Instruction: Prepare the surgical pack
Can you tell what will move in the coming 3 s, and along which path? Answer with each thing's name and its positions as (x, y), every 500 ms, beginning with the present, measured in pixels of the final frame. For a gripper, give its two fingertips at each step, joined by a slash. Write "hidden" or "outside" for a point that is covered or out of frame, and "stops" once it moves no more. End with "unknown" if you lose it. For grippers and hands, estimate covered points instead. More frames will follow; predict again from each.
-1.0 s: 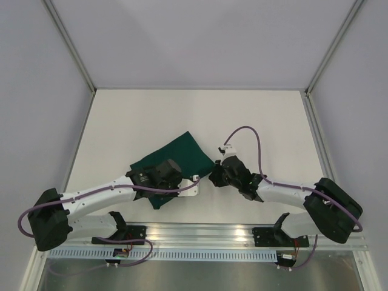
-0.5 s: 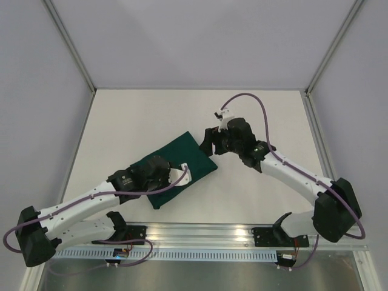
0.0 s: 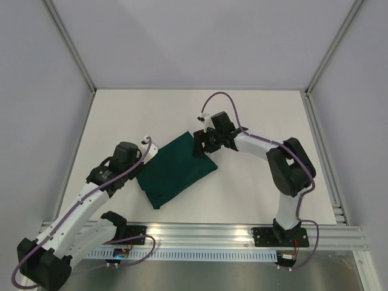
dark green folded cloth pack: (173, 169) (176, 171) (180, 171) (169, 156) (164, 149) stops
robot's left gripper: (126, 159)/(134, 167) (122, 166)/(131, 174) stops
robot's right gripper: (193, 154)/(203, 150) (199, 160)/(201, 160) (206, 165)/(207, 166) (195, 152)/(196, 153) (190, 146)/(194, 149) (181, 141)/(182, 140) (178, 160)/(178, 160)

